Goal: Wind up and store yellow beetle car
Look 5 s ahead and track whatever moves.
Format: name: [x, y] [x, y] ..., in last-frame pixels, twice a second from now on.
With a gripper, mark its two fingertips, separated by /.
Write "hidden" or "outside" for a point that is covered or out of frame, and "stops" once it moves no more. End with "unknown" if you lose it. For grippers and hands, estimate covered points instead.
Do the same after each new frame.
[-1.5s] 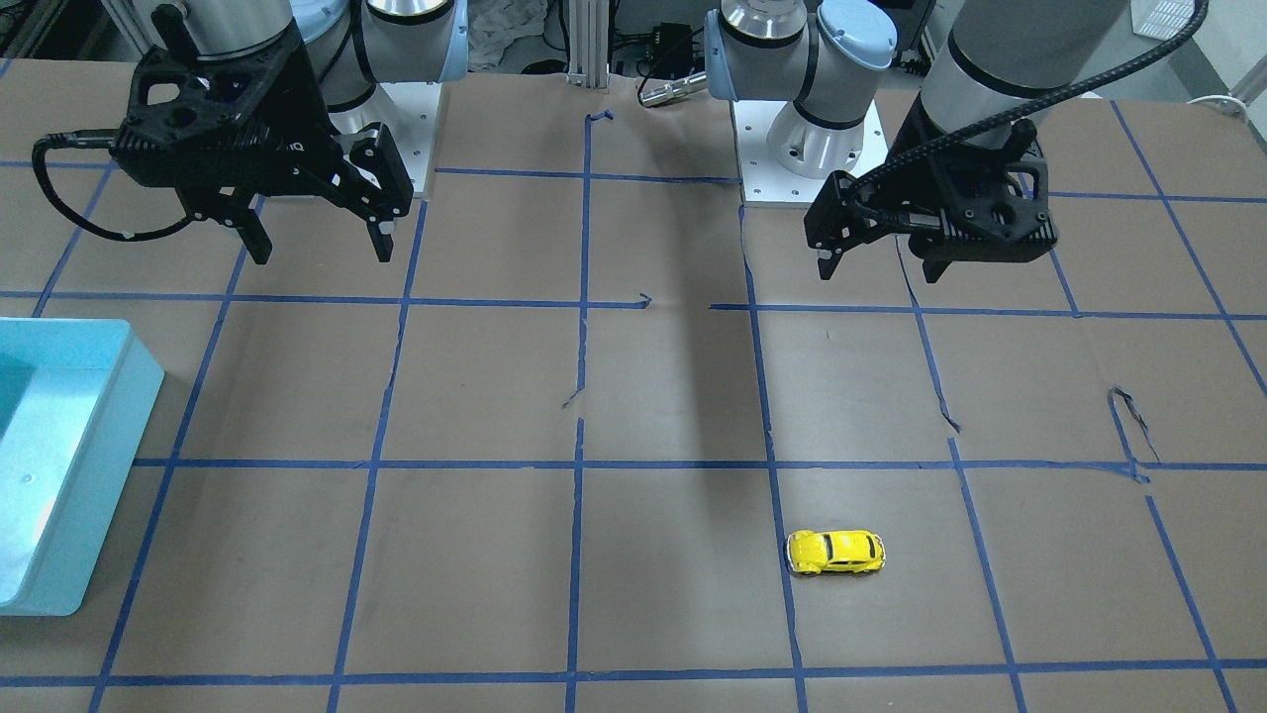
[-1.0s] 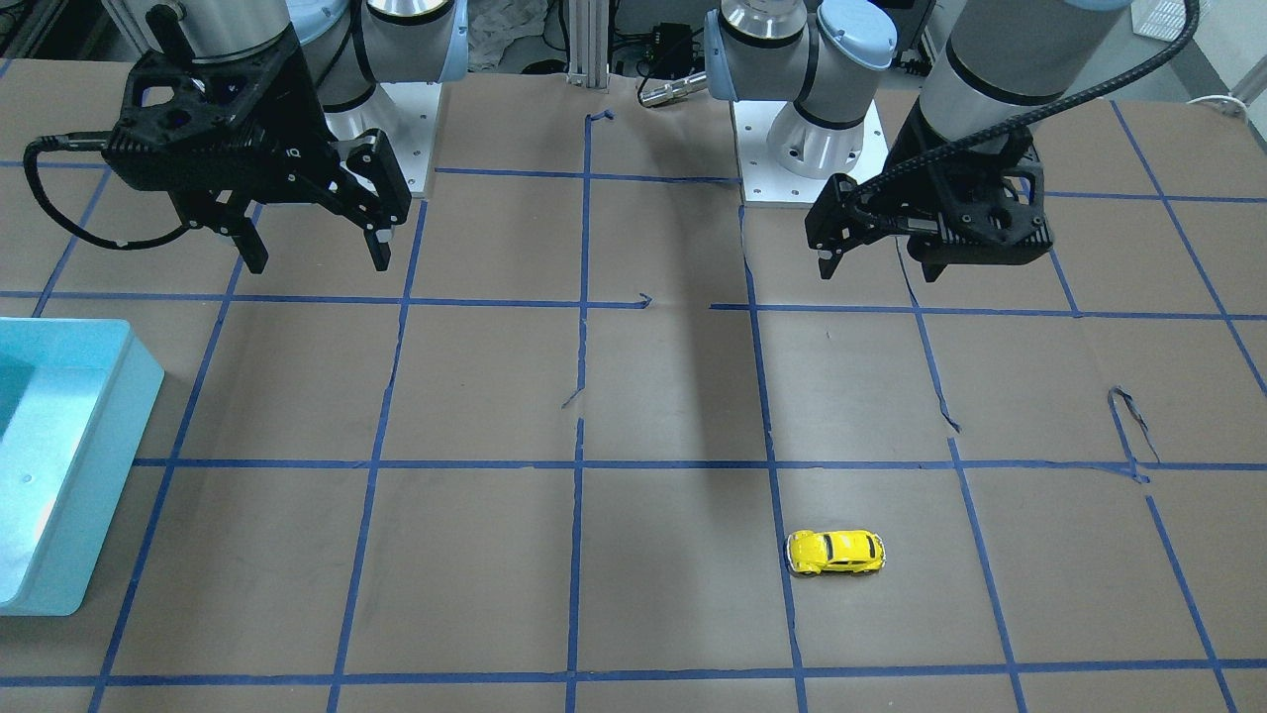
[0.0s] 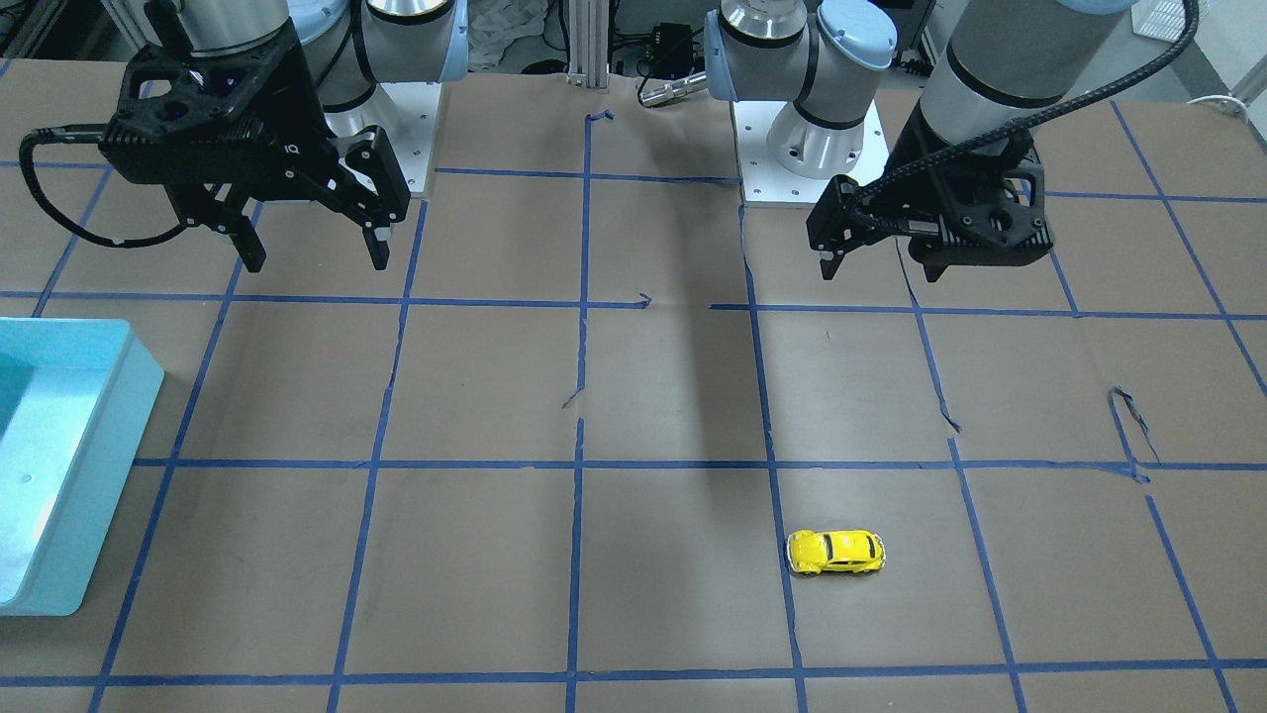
robot's left gripper: [922, 275]/[828, 273] [923, 272]/[830, 271] [924, 273]/[831, 272] [926, 282]/[832, 282] [944, 307]/[852, 314] [939, 316]/[880, 365] [909, 367]/[892, 442] [884, 449]/[884, 527] [854, 475]/[859, 552] [838, 494]/[844, 568] [837, 507]/[842, 566]

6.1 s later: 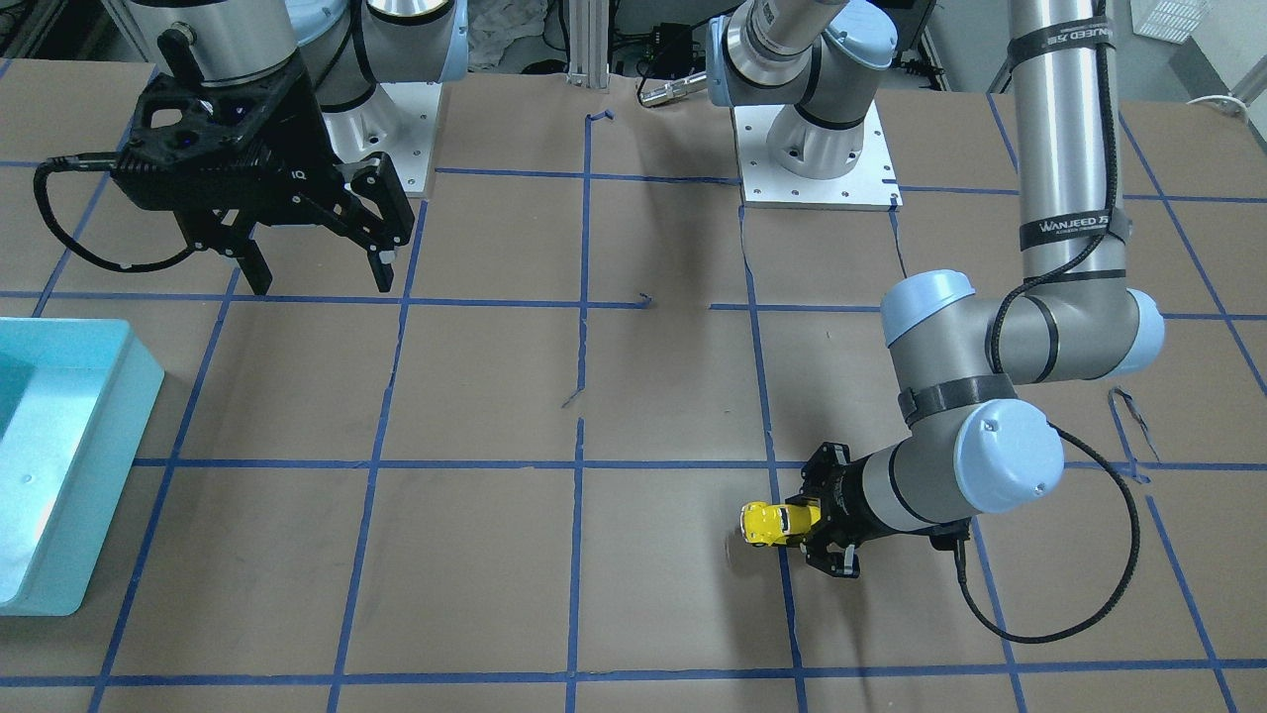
yellow beetle toy car: [788, 523] [809, 525] [831, 528] [852, 531] [865, 532] [877, 533] [890, 535] [843, 533] [695, 524] [526, 513] [363, 503]
robot's left gripper: [791, 507]/[793, 541] [794, 510]/[796, 544] [829, 510]/[830, 544] [856, 512]/[857, 545] [870, 515]/[872, 549] [891, 516]/[893, 549] [893, 517]/[896, 550] [897, 513]/[906, 565] [915, 511]/[923, 569] [975, 462]/[951, 534] [935, 397]/[865, 440]
robot's right gripper: [383, 286]/[271, 288] [381, 285]/[269, 288] [382, 286]/[270, 288] [381, 286]/[270, 288] [381, 287]/[270, 290] [379, 287]/[267, 290] [376, 269]/[265, 270] [378, 246]/[269, 247] stops

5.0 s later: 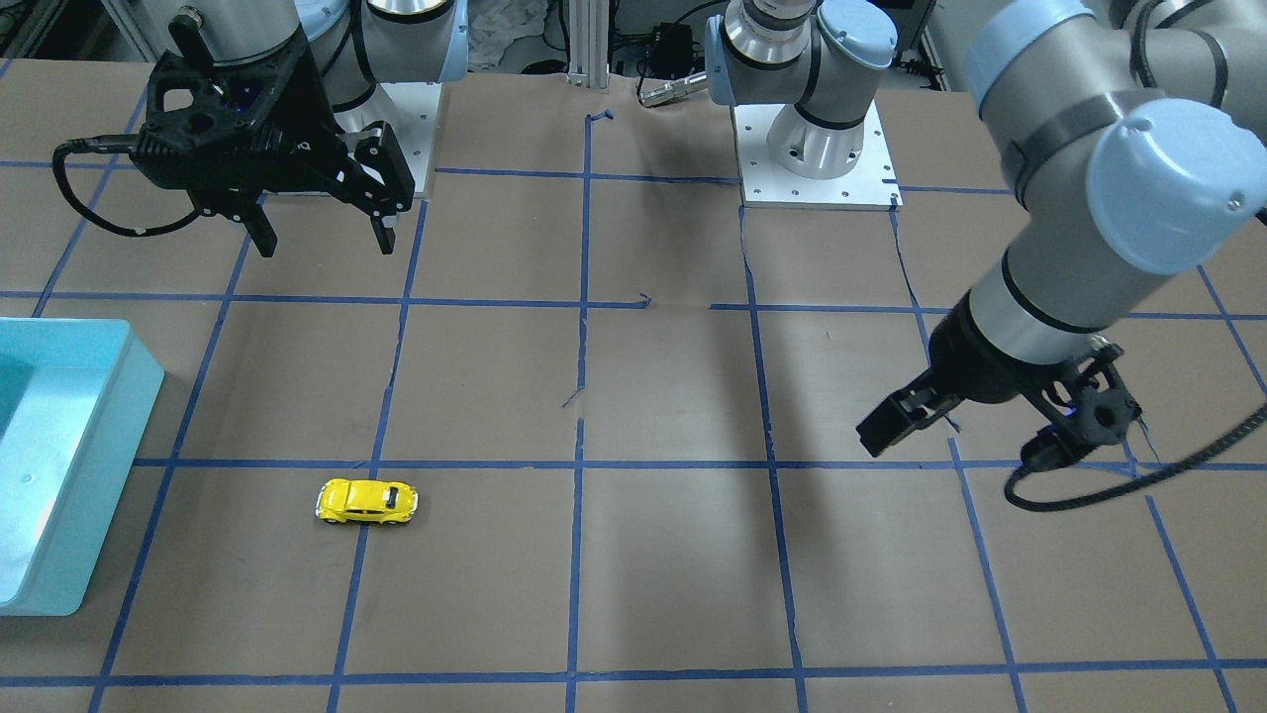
yellow beetle toy car: [366, 503] [346, 501] [342, 501] [338, 501] [337, 501] [337, 501] [337, 501] [337, 501] [337, 501] [337, 501] [292, 504]
robot's left gripper: [940, 402]/[872, 447] [895, 338]/[814, 368] [951, 332]/[858, 342] [956, 323]/[863, 331] [954, 319]/[861, 328] [953, 319]/[861, 328] [952, 319]/[860, 328] [948, 324]/[856, 332] [944, 311]/[851, 318] [937, 288]/[845, 295] [937, 287]/[845, 294]
robot's right gripper: [386, 248]/[278, 250] [392, 277]/[289, 279] [409, 312]/[314, 313] [417, 322]/[324, 324] [420, 339]/[328, 354] [419, 367]/[346, 414] [402, 390]/[363, 457] [348, 446]/[325, 517] [347, 468]/[330, 538] [348, 471]/[334, 531] [344, 486]/[337, 518]

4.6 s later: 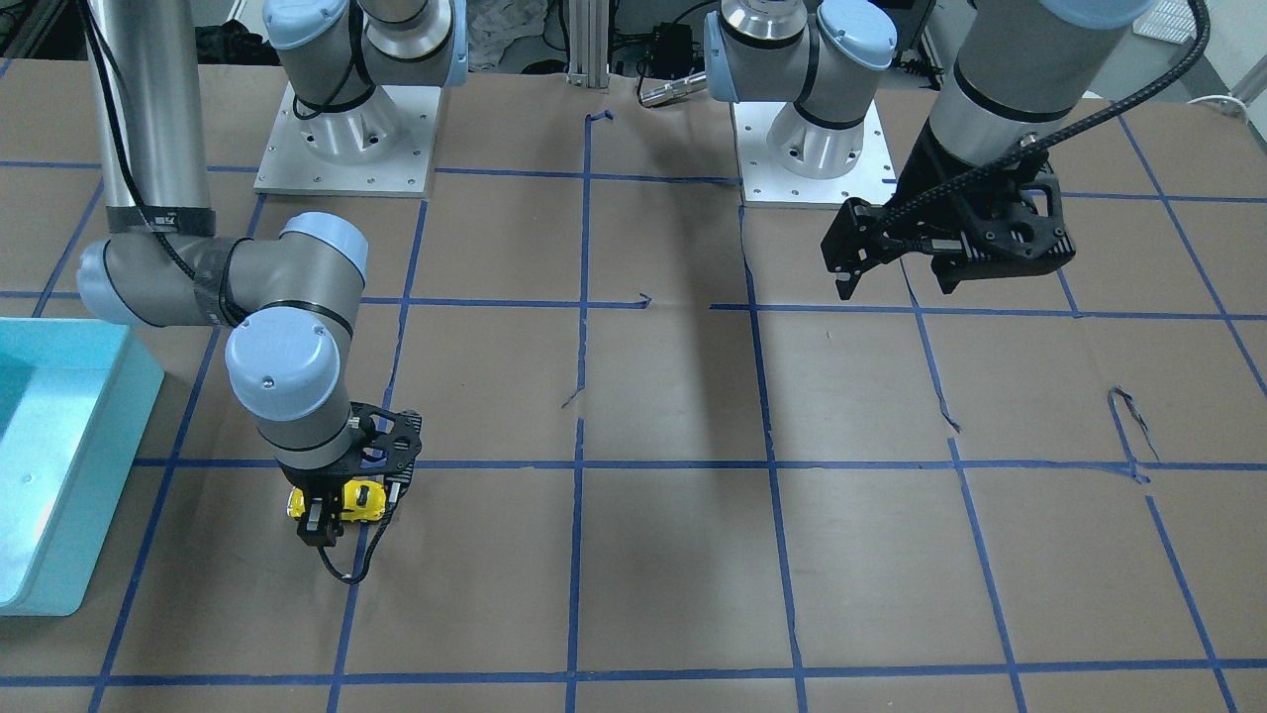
yellow beetle toy car: [337, 501] [286, 505] [236, 508] [162, 504] [30, 476] [19, 465] [16, 460] [21, 462] stops
robot's right gripper: [348, 473]/[335, 529] [343, 487]/[336, 518] [306, 501]/[296, 534] [167, 482]/[150, 519] [5, 451]/outside outside [21, 445]/[9, 479] [39, 446]/[28, 479] [35, 427]/[11, 492] outside outside

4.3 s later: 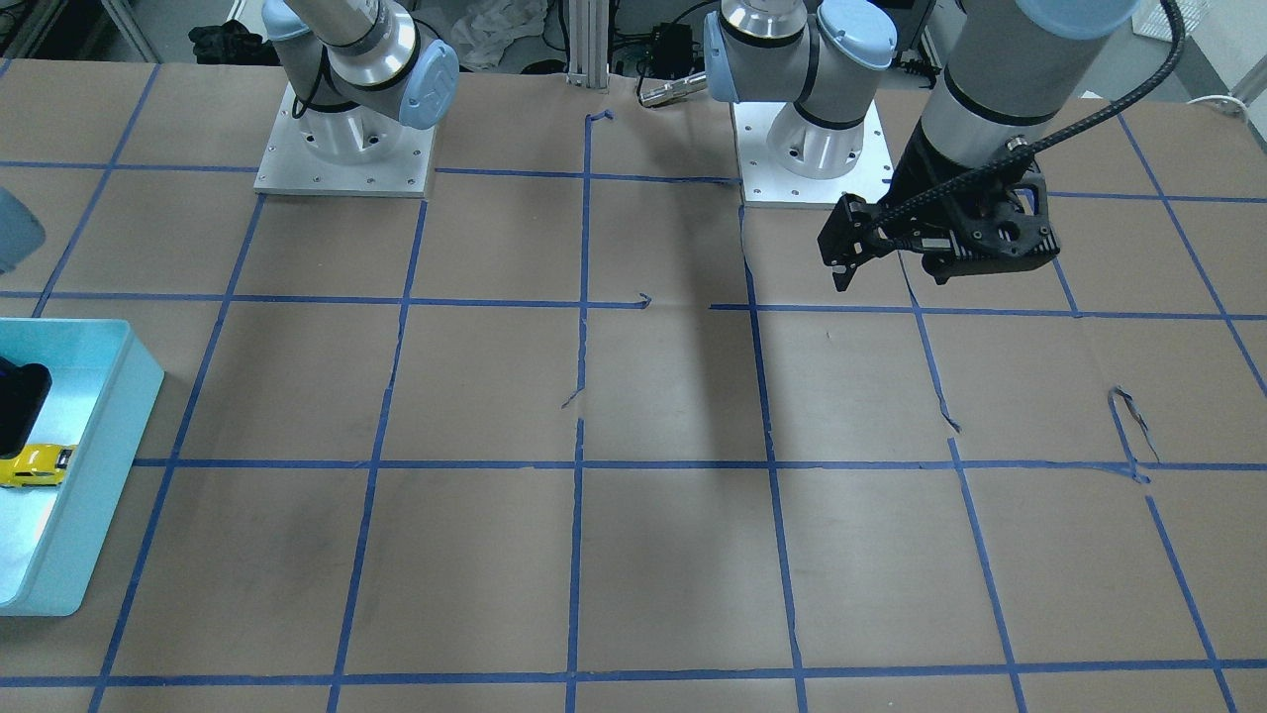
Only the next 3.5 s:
robot's right gripper: [14, 411]/outside outside outside [138, 209]/[35, 265] [328, 228]/[221, 254] [354, 261]/[244, 270] [334, 278]/[219, 282] [337, 279]/[225, 277]

